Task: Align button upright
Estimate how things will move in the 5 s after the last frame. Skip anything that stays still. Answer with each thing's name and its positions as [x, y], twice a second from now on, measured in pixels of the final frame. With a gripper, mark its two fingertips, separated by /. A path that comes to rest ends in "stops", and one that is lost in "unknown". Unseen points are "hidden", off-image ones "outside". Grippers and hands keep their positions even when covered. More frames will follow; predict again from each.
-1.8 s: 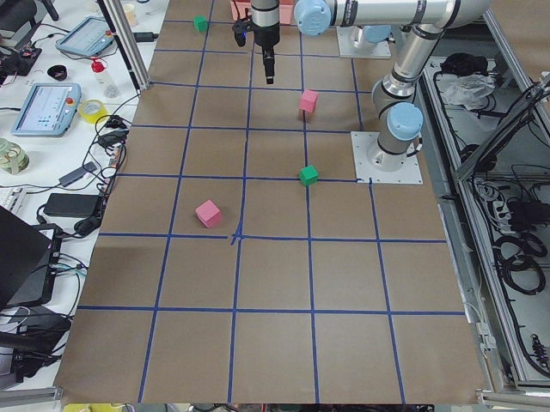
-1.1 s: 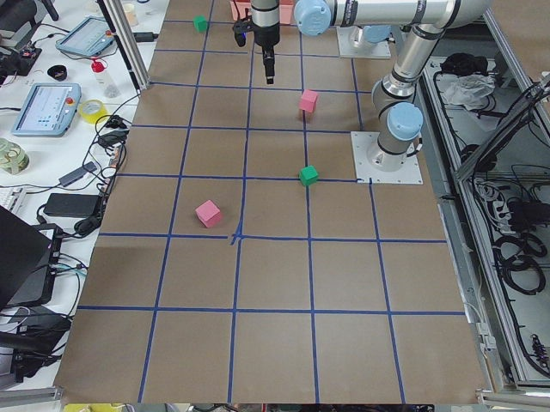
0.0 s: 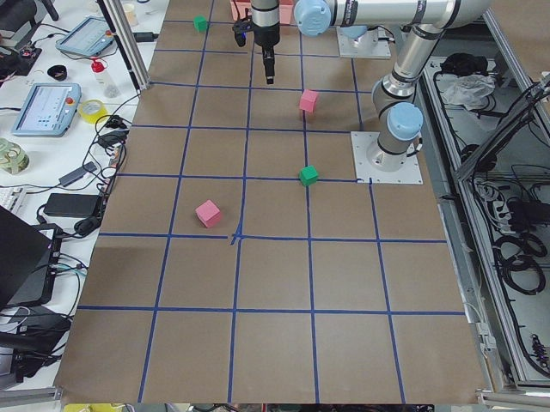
robot's right gripper: outside outside outside outside outside [267, 4]/outside stops

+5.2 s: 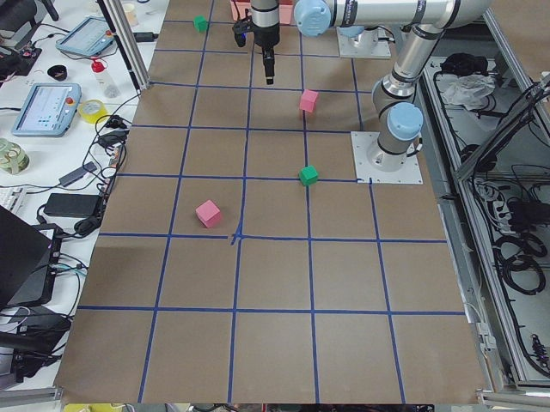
robot's right gripper: [265, 4]/outside [264, 3]/outside [264, 4]/outside [266, 7]/outside [268, 10]/[262, 2] [269, 11]/[263, 3] [270, 13]/[265, 5] [269, 14]/[264, 6] [267, 12]/[264, 8] outside outside

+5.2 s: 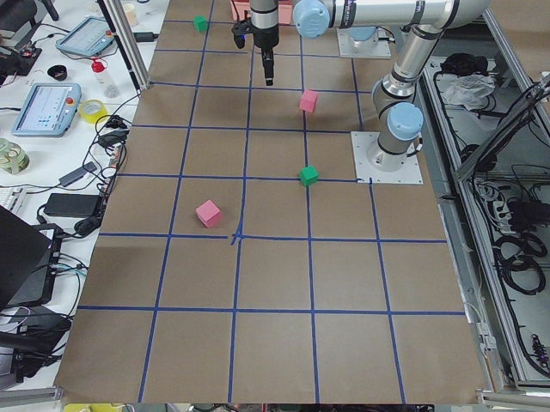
robot's left gripper: [270, 86]/[268, 69] [270, 86]/[268, 69] [270, 86]/[268, 69] [269, 86]/[267, 69] [268, 87]/[266, 70] [266, 87]/[264, 70] [270, 86]/[267, 70] [272, 88]/[269, 71] [270, 92]/[268, 75] [259, 87]/[259, 70] [257, 87]/[258, 71]
robot's right gripper: outside [240, 12]/[239, 7] [242, 54]/[242, 49] [246, 78]/[247, 73] [247, 87]/[248, 82] [250, 91]/[250, 86] [250, 91]/[250, 82] [243, 66]/[243, 54] [246, 12]/[247, 1] outside outside

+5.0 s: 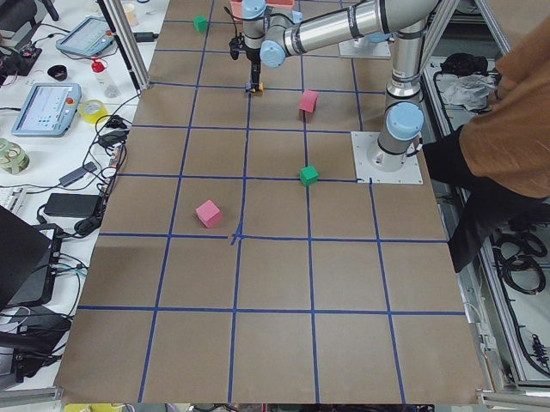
yellow-capped push button: [254, 88] [254, 88] [254, 88] [254, 88] [254, 88] hidden hidden hidden hidden hidden [259, 76]
robot's left gripper: [257, 87]/[258, 71] [260, 91]/[262, 76] [259, 97]/[261, 81] [259, 97]/[261, 82] [259, 92]/[260, 87] [266, 87]/[265, 81] [268, 77]/[263, 72] [266, 73]/[260, 70] [263, 73]/[257, 71] stops

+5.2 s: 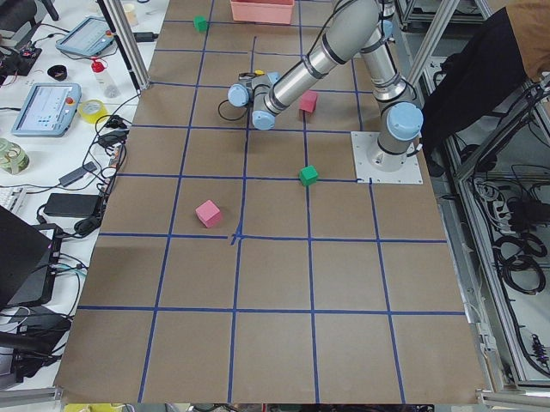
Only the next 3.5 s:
robot's left gripper: [263, 76]/[257, 75] [263, 77]/[256, 76] [264, 79]/[247, 76] [254, 74]/[234, 70] [242, 73]/[222, 66] [234, 86]/[218, 69] [239, 95]/[233, 77] [253, 80]/[250, 61]

